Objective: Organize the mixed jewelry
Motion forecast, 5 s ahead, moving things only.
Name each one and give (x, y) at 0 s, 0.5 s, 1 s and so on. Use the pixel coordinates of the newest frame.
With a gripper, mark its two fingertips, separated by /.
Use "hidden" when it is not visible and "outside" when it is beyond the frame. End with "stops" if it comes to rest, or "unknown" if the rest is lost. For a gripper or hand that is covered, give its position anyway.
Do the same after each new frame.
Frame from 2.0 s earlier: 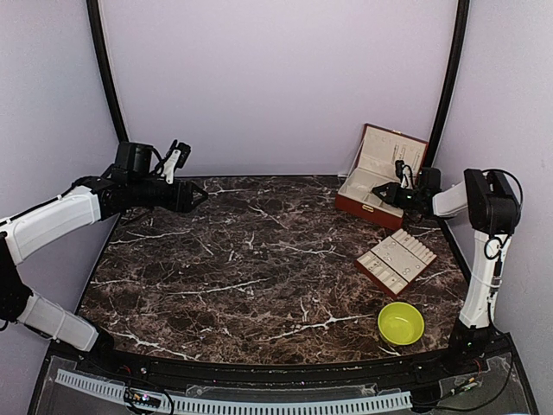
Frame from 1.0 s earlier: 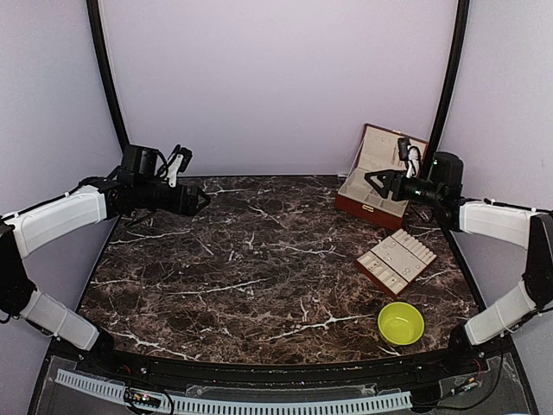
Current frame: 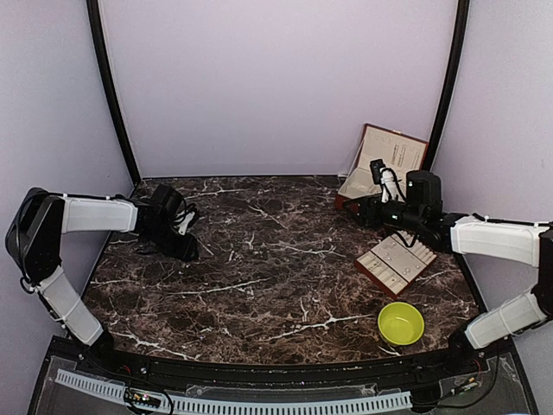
small gold ring: (197, 260) (197, 260) (197, 260) (197, 260) (197, 260) (197, 260) (197, 260) (202, 262) (227, 258) (260, 255) (265, 259)
robot's left gripper: (186, 253)/(197, 257) (189, 256)/(197, 259) (190, 256)/(196, 258) (191, 256)/(196, 257) (192, 257)/(195, 258) (193, 256)/(196, 257) (193, 257)/(197, 258) (197, 259)/(198, 259) (223, 257)/(223, 257) (255, 252)/(256, 252) (261, 256)/(261, 257)
robot's right gripper: (343, 204)/(359, 201) (341, 206)/(356, 203) (340, 206)/(355, 203) (340, 206)/(355, 203) (339, 204)/(355, 202) (340, 205)/(355, 202) (340, 205)/(355, 202) (340, 206)/(356, 204) (315, 213)/(327, 212) (285, 248)/(291, 249) (273, 257)/(277, 259)

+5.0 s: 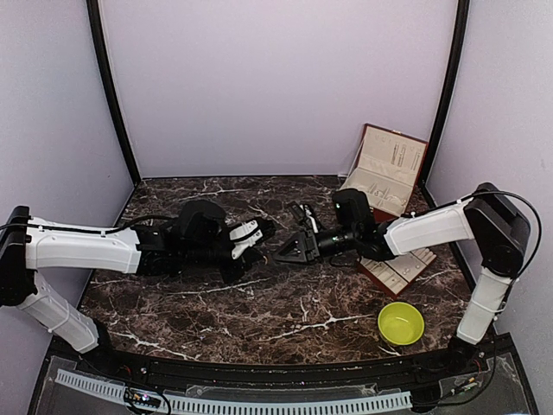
small gold ring: (265, 259) (266, 259) (266, 259) (265, 259) (270, 248) (337, 227) (383, 232) (407, 234) (412, 238) (413, 245) (415, 248)
robot's left gripper: (261, 256)/(261, 257) (262, 257)/(262, 257) (261, 256)/(262, 257) (261, 256)/(261, 256) (249, 240)/(262, 263) (213, 203)/(235, 221) (175, 187)/(200, 196) stops
robot's right gripper: (273, 257)/(277, 259) (266, 259)/(269, 260) (266, 262)/(267, 262) (265, 261)/(265, 261) (271, 251)/(271, 251) (340, 227)/(340, 227) (398, 233)/(398, 233) (423, 240)/(423, 240) (427, 245)/(427, 245) (425, 247)/(425, 247) (424, 250)/(424, 250)

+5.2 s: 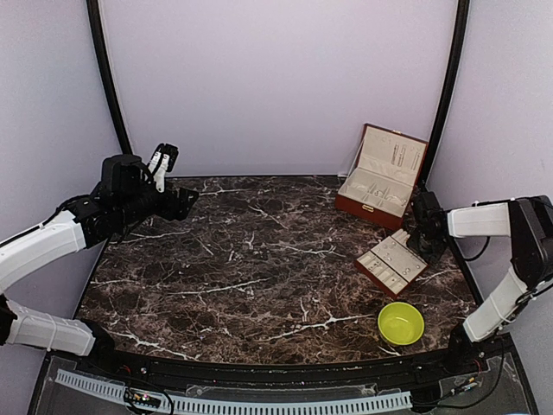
beige jewelry tray: (396, 262) (396, 262) (396, 262) (396, 262) (396, 262) (396, 262) (396, 262) (396, 262) (396, 262) (396, 262) (370, 266)
small gold ring: (416, 250) (417, 250) (418, 251) (418, 251) (418, 251) (418, 251) (418, 251) (418, 251) (418, 251) (418, 251) (394, 255)
robot's left gripper: (172, 186)/(197, 194) (172, 185)/(197, 194) (171, 184)/(196, 193) (171, 184)/(196, 193) (171, 184)/(196, 193) (171, 184)/(196, 193) (171, 184)/(196, 193) (171, 185)/(196, 194) (177, 191)/(202, 201) (178, 195)/(204, 204) (180, 196)/(205, 206)
robot's right gripper: (424, 251)/(424, 251) (423, 250)/(424, 251) (423, 248)/(429, 252) (426, 246)/(427, 247) (426, 246)/(426, 246) (425, 248)/(425, 248) (424, 247)/(424, 247) (423, 242)/(430, 246) (426, 225)/(441, 235) (420, 241)/(438, 252) (401, 244)/(418, 252)

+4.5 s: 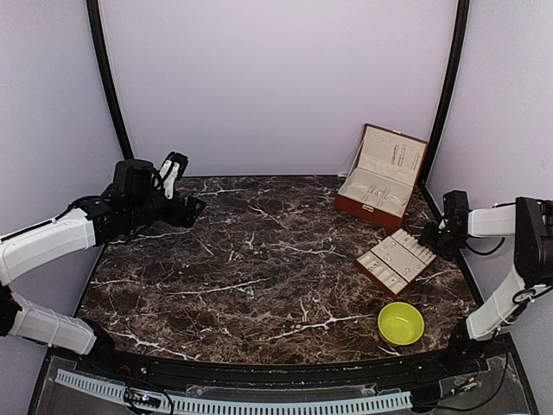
beige jewelry tray: (396, 262) (368, 267) (340, 271) (307, 276) (299, 277) stops
small gold ring: (418, 251) (392, 255) (367, 260) (336, 266) (328, 268) stops
small silver earring: (187, 265) (187, 265) (187, 265) (187, 265) (187, 265) (187, 265) (187, 265) (187, 265) (188, 262) (193, 251) (199, 239)
robot's left gripper: (179, 195)/(204, 204) (180, 196)/(205, 206) (181, 197)/(206, 207) (181, 198)/(206, 207) (178, 224)/(197, 230) (180, 265)/(191, 267) (183, 260)/(192, 262) (185, 259)/(191, 260) (188, 260)/(190, 261) (191, 260)/(191, 260) (198, 234)/(199, 234)
robot's right gripper: (420, 241)/(437, 252) (398, 244)/(415, 252) (363, 251)/(380, 256) (324, 262)/(340, 266) (333, 243)/(352, 246) (343, 227)/(361, 232) (344, 229)/(361, 234) (342, 231)/(360, 236) (342, 232)/(359, 238) (344, 233)/(361, 239) (350, 221)/(366, 228)

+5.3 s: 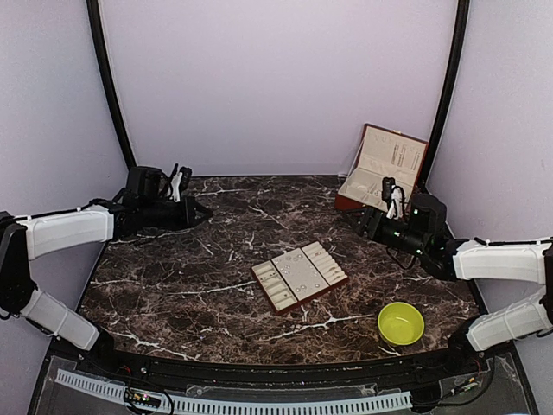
small silver earring: (212, 218) (230, 215) (248, 212) (256, 211) (257, 210) (256, 209) (255, 210) (254, 210) (253, 211) (268, 222) (291, 237)
robot's left gripper: (211, 214)/(212, 214) (236, 204)/(236, 204) (251, 209)/(252, 208) (254, 209)/(255, 208) (255, 207)/(255, 207) (254, 206)/(255, 206) (253, 206)/(253, 206) (252, 205)/(252, 205) (251, 205)/(252, 205) (246, 208)/(251, 200) (225, 209)/(236, 203)
robot's right gripper: (344, 212)/(357, 218) (326, 204)/(333, 208) (296, 211)/(302, 212) (275, 218)/(278, 218) (261, 217)/(263, 217) (254, 216)/(255, 215) (254, 216)/(255, 215) (253, 214)/(254, 214) (252, 213)/(252, 213) (262, 221)/(263, 221) (293, 236)/(293, 235)

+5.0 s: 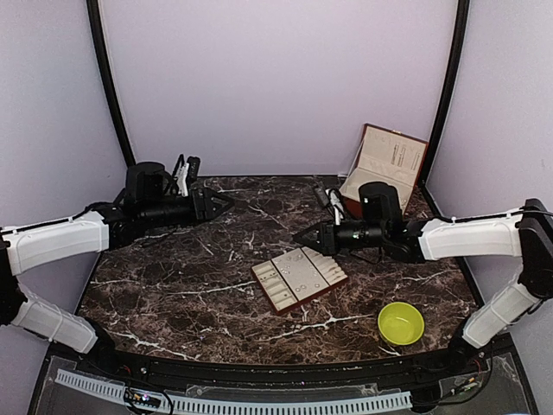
small silver earring: (293, 239) (316, 276) (317, 286) (314, 290) stops
robot's left gripper: (221, 207)/(233, 202) (203, 202)/(218, 204) (197, 204)/(213, 209) stops
robot's right gripper: (295, 238)/(296, 238) (321, 276)/(322, 275) (318, 286)/(319, 285) (317, 291)/(318, 290) (315, 290)/(317, 289) (315, 290)/(317, 289) (315, 290)/(317, 289) (315, 291)/(317, 289) (314, 291)/(317, 290) (308, 290)/(314, 286) (305, 283)/(313, 278)

